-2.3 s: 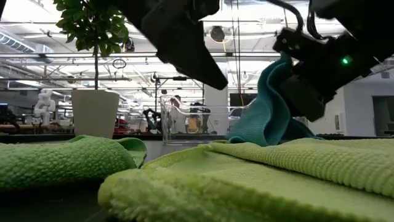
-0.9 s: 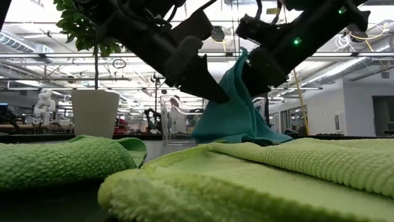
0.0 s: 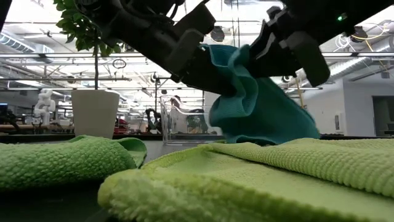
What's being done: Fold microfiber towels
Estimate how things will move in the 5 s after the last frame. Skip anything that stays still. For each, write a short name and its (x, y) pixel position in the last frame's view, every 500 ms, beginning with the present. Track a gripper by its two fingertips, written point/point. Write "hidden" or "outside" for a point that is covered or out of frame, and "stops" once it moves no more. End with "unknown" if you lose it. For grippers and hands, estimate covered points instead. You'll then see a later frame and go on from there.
teal microfiber towel: (260, 105) (262, 100) (265, 94) (266, 91) (266, 84) (274, 65) (284, 45) (279, 37) (273, 30) (264, 25) (251, 25)
left gripper: (235, 93)/(233, 92) (236, 79)/(233, 77) (237, 65)/(234, 63) (231, 62)/(230, 57) (222, 81)/(223, 72) (223, 78)/(224, 63) (226, 43)/(226, 20) (226, 32)/(222, 6) (226, 26)/(220, 0) (225, 22)/(217, 0) (217, 12)/(208, 0)
right gripper: (237, 75)/(236, 67) (242, 65)/(241, 54) (246, 55)/(246, 41) (256, 50)/(253, 32) (268, 43)/(262, 24) (271, 32)/(266, 15) outside outside outside outside outside

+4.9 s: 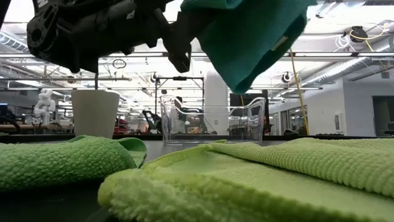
teal microfiber towel: (249, 25) (255, 26) (221, 48) (204, 44) (186, 28) (194, 11) (193, 10) (196, 12) (192, 18) (246, 50) (240, 58)
left gripper: (215, 14)/(206, 0) (222, 5)/(217, 0) (209, 11)/(205, 6) (189, 2)/(188, 1) outside outside outside outside outside outside outside

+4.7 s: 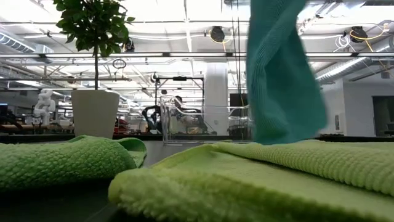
teal microfiber towel: (282, 69) (236, 55) (228, 48) (217, 38) (205, 28) (197, 20) (183, 17) (201, 33) (264, 65) (215, 48) (220, 54)

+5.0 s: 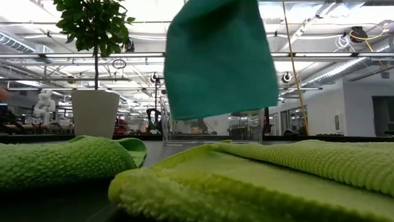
teal microfiber towel: (220, 54) (273, 51) (207, 42) (207, 34) (199, 27) (192, 20) (198, 21) (185, 19) (192, 57) (209, 98) (239, 108)
left gripper: outside outside outside outside outside outside outside outside outside (208, 62)/(209, 59) (206, 94)/(208, 90)
right gripper: outside outside outside outside outside outside outside outside outside (275, 55)/(275, 49) (295, 68)/(294, 63)

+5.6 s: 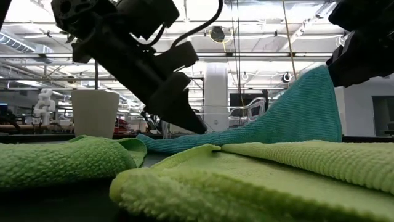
teal microfiber towel: (277, 121) (278, 121) (278, 120) (279, 118) (280, 117) (280, 117) (281, 120) (289, 116) (301, 114) (292, 127) (282, 132)
left gripper: (204, 133)/(207, 129) (204, 135)/(207, 131) (206, 133)/(209, 130) (207, 132)/(210, 128) (209, 129)/(212, 125) (210, 127)/(213, 123) (198, 137)/(202, 133) (201, 142)/(206, 137) (212, 142)/(216, 136) (208, 143)/(214, 137) (207, 143)/(212, 139)
right gripper: (320, 86)/(318, 81) (322, 85)/(320, 80) (322, 84)/(320, 80) (322, 80)/(320, 75) (322, 77)/(320, 72) (322, 77)/(320, 72) (323, 83)/(321, 77) (325, 73)/(323, 68) (330, 68)/(328, 62) (329, 103)/(326, 97) (323, 107)/(321, 102)

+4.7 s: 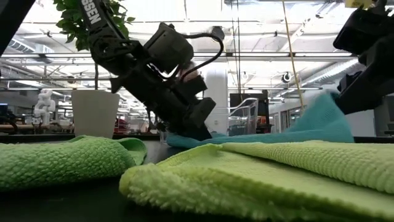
teal microfiber towel: (286, 131) (280, 132) (259, 140) (262, 141) (262, 141) (262, 141) (262, 141) (262, 141) (268, 138) (289, 127) (289, 120)
left gripper: (207, 143)/(212, 138) (207, 143)/(212, 139) (206, 142)/(212, 139) (222, 97)/(223, 95) (244, 81)/(246, 78) (290, 109)/(295, 104) (336, 137)/(345, 130) (336, 148)/(342, 144) (349, 139)/(353, 135) (347, 101)/(354, 95) (336, 83)/(342, 77)
right gripper: (325, 115)/(323, 109) (321, 104)/(320, 98) (313, 100)/(308, 93) (336, 131)/(367, 134) (335, 137)/(365, 140) (335, 137)/(361, 139) (334, 137)/(357, 139) (333, 136)/(352, 138) (335, 136)/(352, 137) (340, 135)/(356, 137) (345, 132)/(366, 137)

